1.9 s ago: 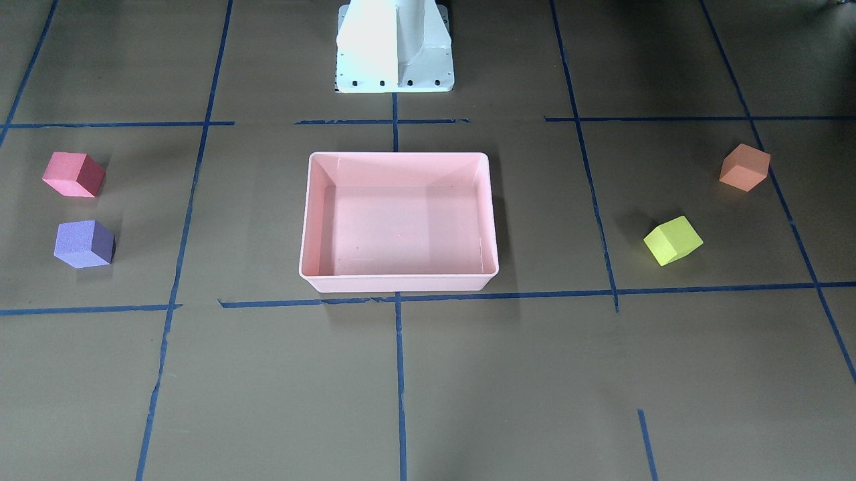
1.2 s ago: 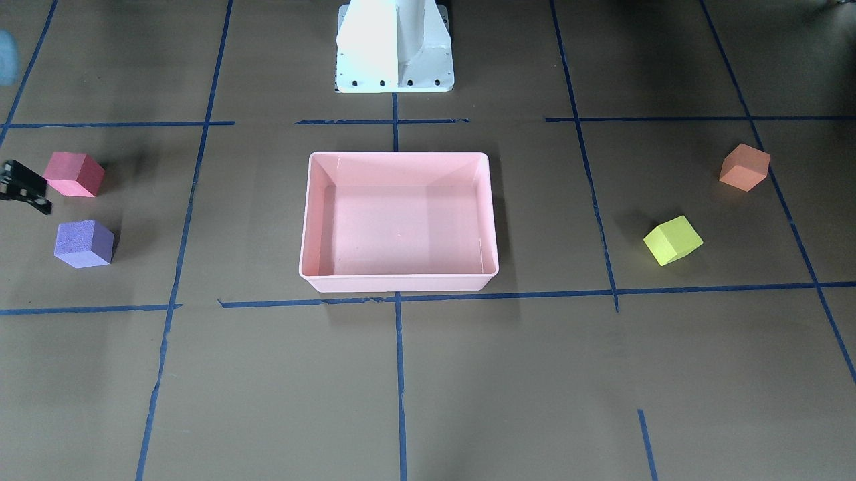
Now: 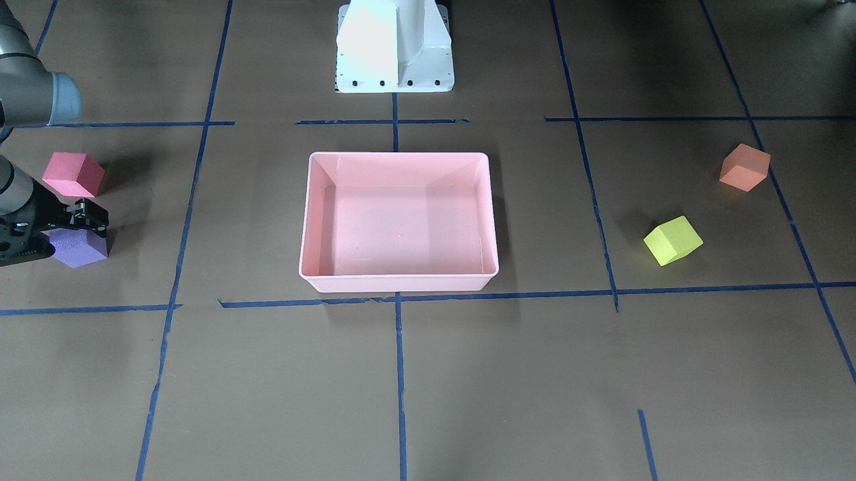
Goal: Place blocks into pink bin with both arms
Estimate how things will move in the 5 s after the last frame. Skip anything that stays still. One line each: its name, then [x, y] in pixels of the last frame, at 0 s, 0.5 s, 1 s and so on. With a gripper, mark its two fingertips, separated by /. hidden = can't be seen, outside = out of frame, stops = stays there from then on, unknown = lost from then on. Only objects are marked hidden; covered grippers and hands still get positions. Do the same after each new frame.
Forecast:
purple block: [78, 244] [93, 247] [109, 249] [166, 236] [249, 212] [333, 189] [357, 208] [370, 228] stops
robot's left gripper: outside outside outside outside outside outside outside outside outside/[824, 194] [779, 208]/[736, 211] [718, 217]/[680, 228]
robot's right gripper: [103, 234]/[50, 243] [102, 237]/[64, 244] [122, 239]/[88, 247] [206, 236]/[171, 239] [319, 201]/[284, 199] [371, 179]/[332, 176] [367, 183]/[314, 180] [306, 205]/[246, 207] [183, 234]/[115, 246] [28, 240]/outside outside

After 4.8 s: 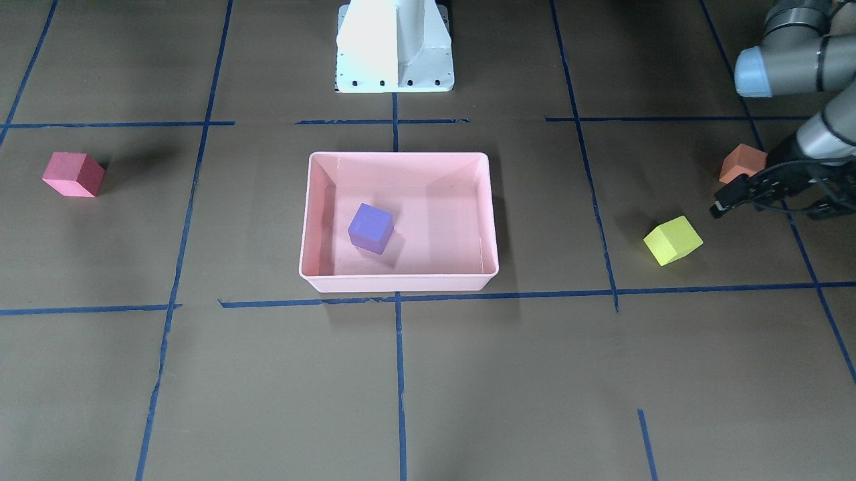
yellow block: [673, 240] [673, 240] [670, 240] [663, 240] [655, 240] [599, 235] [504, 226] [473, 238] [456, 253] stops
robot's left gripper: [742, 212]/[702, 220] [702, 224]/[665, 235] [698, 229]/[661, 242] [691, 234]/[654, 246] [674, 236]/[650, 243] [613, 245]/[587, 246] [511, 230]/[482, 228] [468, 219]/[432, 219] [467, 211]/[416, 210] stops
robot's right gripper: outside outside outside outside outside outside outside outside outside [33, 167]/outside [69, 160]/[17, 162]

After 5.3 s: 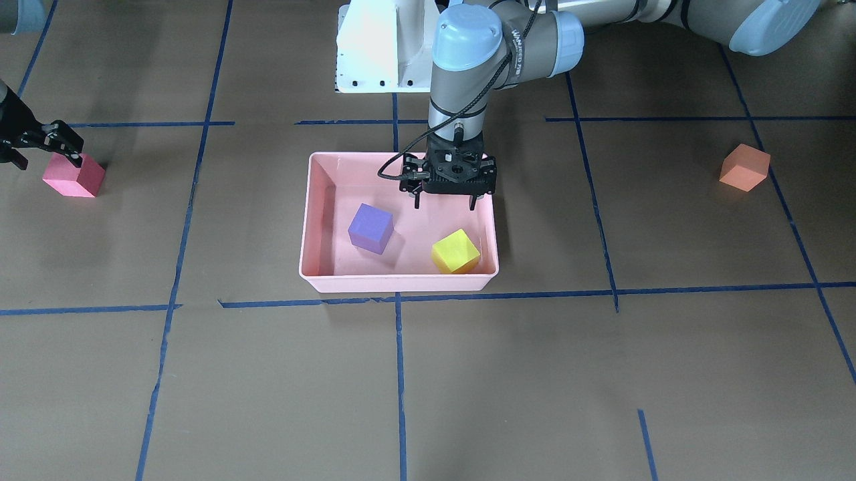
pinkish red block: [74, 174] [75, 174] [77, 174] [76, 174] [75, 175] [74, 176] [74, 176] [80, 176] [88, 176] [116, 187] [207, 180]
robot's left gripper: [469, 212]/[419, 211] [471, 212]/[421, 211] [471, 212]/[421, 211] [471, 212]/[421, 211] [471, 212]/[421, 211] [471, 212]/[421, 211] [470, 211]/[421, 210] [469, 211]/[420, 210] [469, 210]/[419, 209] [498, 208]/[448, 202] [593, 214]/[540, 200]
robot's right gripper: [78, 164]/[27, 166] [89, 168]/[40, 172] [93, 167]/[45, 172] [95, 166]/[47, 171] [97, 164]/[49, 170] [95, 166]/[46, 171] [94, 169]/[45, 173] [98, 178]/[57, 182] [108, 177]/[76, 182] [156, 191]/[122, 196] [250, 191]/[214, 192]

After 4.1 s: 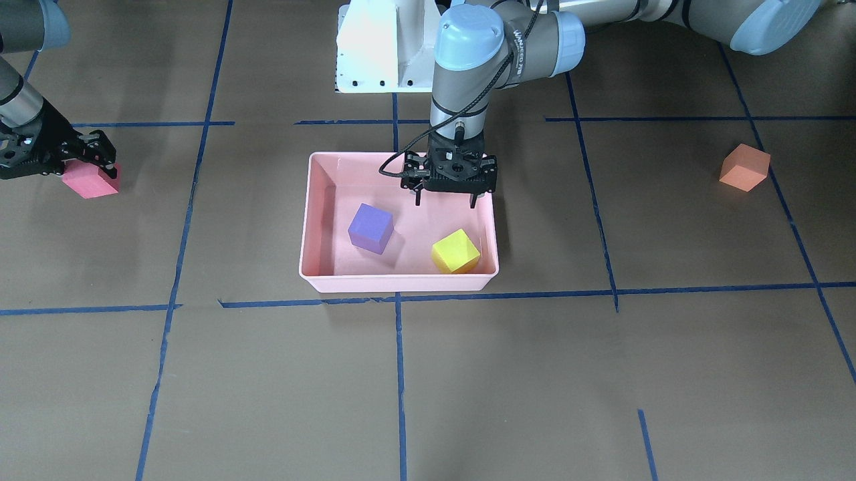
pinkish red block: [90, 176] [122, 189] [229, 177] [338, 164] [375, 185] [400, 203] stops
robot's left gripper: [470, 210]/[420, 208] [513, 208]/[462, 200] [617, 216]/[564, 200] [739, 215]/[685, 193] [766, 203]/[713, 183] [783, 185]/[733, 169] [795, 170]/[748, 157] [799, 170]/[755, 157] [785, 170]/[743, 156] [766, 168]/[727, 153] [754, 170]/[721, 157]
robot's right gripper: [113, 176]/[81, 182] [172, 196]/[137, 200] [271, 186]/[234, 185] [363, 168]/[328, 165] [407, 162]/[359, 157] [395, 173]/[344, 169] [327, 179]/[272, 180] [300, 175]/[245, 178] [296, 175]/[241, 178] stops

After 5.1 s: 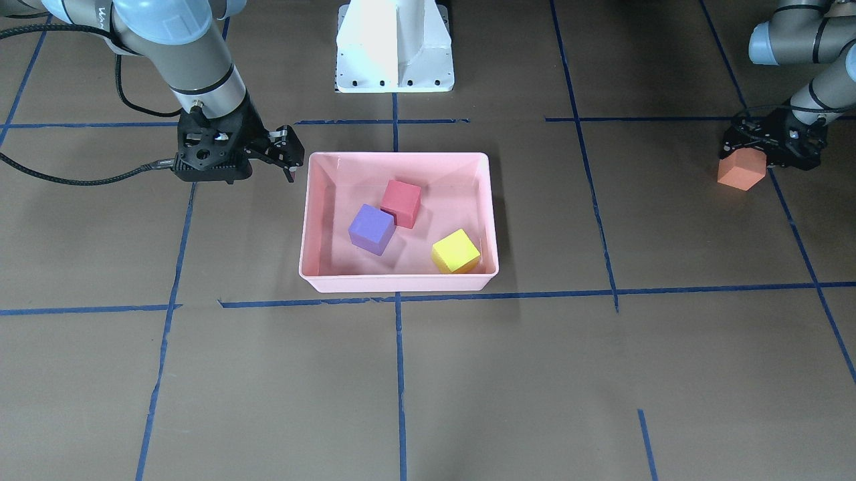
orange block: [741, 167] [730, 177] [682, 181] [612, 182] [550, 184] [513, 190] [476, 195] [457, 198] stops
robot's left gripper: [749, 171]/[721, 160] [736, 181]/[712, 170] [712, 197]/[685, 188] [649, 205]/[620, 199] [536, 173]/[505, 171] [483, 159]/[440, 160] [503, 162]/[454, 163] [601, 180]/[549, 173] [778, 190]/[720, 176] outside/[815, 151] outside/[846, 144]
robot's right gripper: [290, 177]/[234, 179] [289, 177]/[233, 180] [261, 186]/[203, 192] [175, 199]/[113, 211] [70, 196]/[4, 214] [43, 192]/outside [35, 190]/outside outside outside outside outside

